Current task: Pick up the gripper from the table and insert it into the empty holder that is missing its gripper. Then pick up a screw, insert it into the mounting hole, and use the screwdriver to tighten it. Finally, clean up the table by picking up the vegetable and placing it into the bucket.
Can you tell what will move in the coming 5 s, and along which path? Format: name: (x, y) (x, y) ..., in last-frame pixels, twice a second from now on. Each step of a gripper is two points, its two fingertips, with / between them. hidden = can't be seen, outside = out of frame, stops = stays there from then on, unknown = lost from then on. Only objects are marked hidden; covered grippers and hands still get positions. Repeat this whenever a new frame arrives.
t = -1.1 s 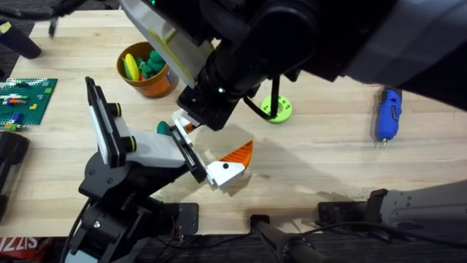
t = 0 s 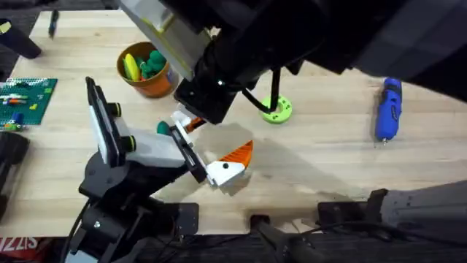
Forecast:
right gripper: (194, 109)/(204, 120) (191, 112)/(201, 123) (193, 113)/(202, 124) (192, 113)/(201, 124) (189, 111)/(198, 122) (186, 112)/(195, 123) (185, 114)/(194, 125) (185, 117)/(195, 127) (185, 121)/(196, 130) (187, 118)/(198, 128) (175, 131)/(187, 140)

